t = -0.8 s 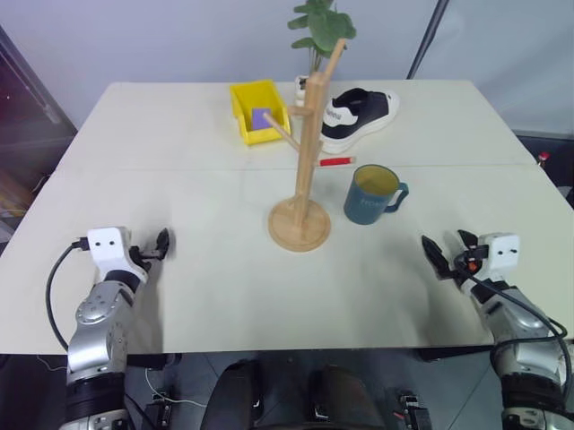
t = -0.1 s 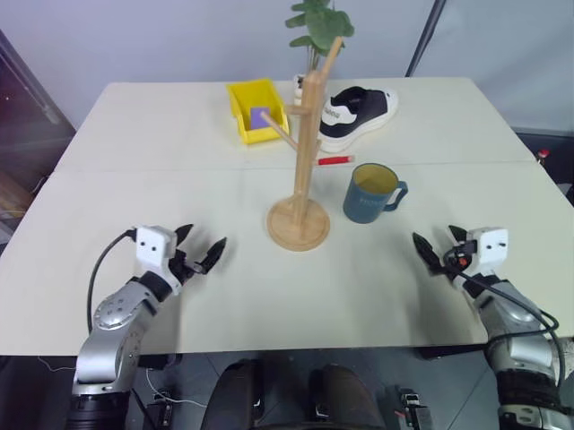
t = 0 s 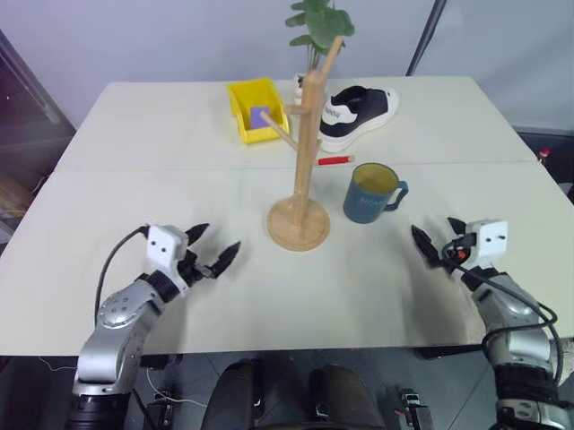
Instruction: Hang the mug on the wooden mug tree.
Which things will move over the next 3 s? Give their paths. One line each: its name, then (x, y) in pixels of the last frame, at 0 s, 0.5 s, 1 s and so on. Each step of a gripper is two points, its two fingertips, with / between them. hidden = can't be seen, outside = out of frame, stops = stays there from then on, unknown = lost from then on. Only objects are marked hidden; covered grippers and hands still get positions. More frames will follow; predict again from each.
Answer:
teal mug: (373, 193) (373, 193) (373, 193) (376, 199) (367, 197) (348, 192) (340, 188)
left gripper: (209, 224)/(240, 242) (239, 234)/(267, 260) (255, 233)/(281, 263) (256, 229)/(282, 260) (252, 221)/(278, 253) (249, 209)/(274, 242) (252, 202)/(277, 237)
right gripper: (412, 225)/(448, 218) (399, 212)/(434, 202) (393, 202)/(421, 193) (397, 198)/(410, 193) (391, 179)/(395, 174) (371, 164)/(375, 157) (361, 159)/(364, 151)

